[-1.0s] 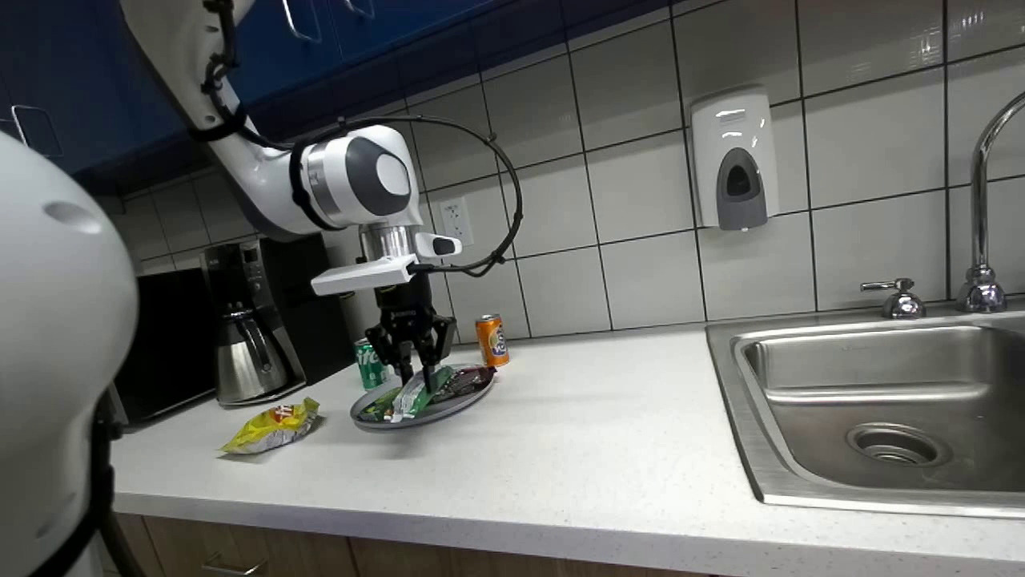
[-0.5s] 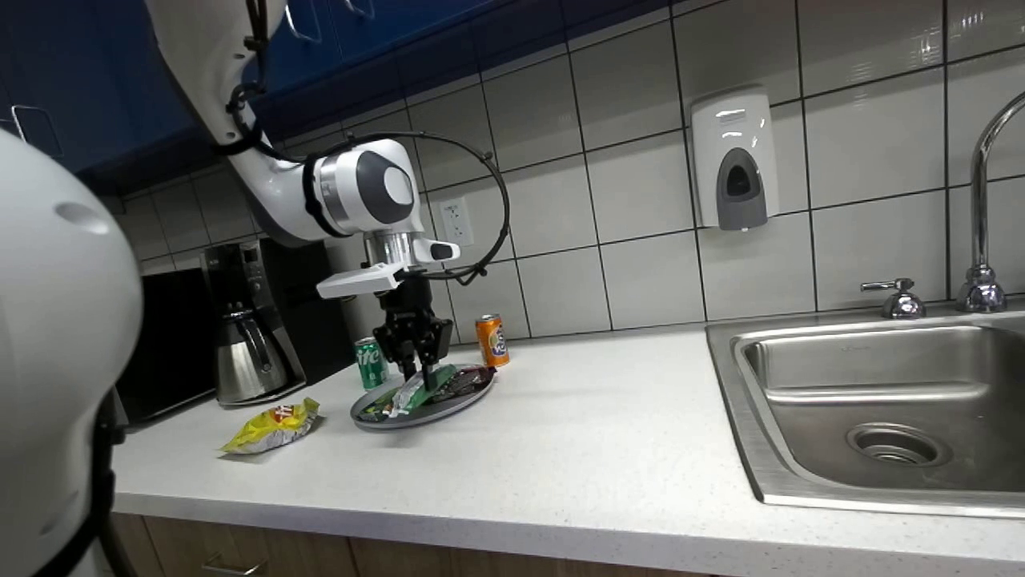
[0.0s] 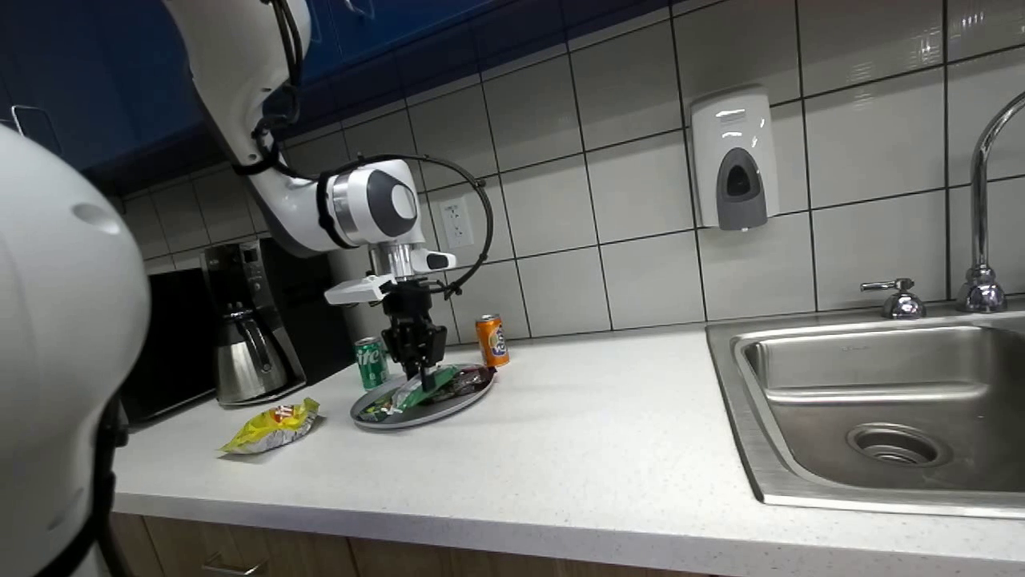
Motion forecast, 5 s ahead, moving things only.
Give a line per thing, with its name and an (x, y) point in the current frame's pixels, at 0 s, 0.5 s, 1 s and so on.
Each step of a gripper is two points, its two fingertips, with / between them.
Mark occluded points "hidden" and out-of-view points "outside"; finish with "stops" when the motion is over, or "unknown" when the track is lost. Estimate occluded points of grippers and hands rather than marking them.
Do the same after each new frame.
gripper: (430, 388)/(416, 387) (420, 390)/(409, 388) (414, 394)/(406, 391) (420, 400)/(413, 395) (426, 404)/(419, 399) (429, 406)/(423, 401) (431, 409)/(424, 404) (432, 401)/(415, 390) (412, 373)/(390, 363) (398, 354)/(367, 350) (392, 339)/(347, 344)

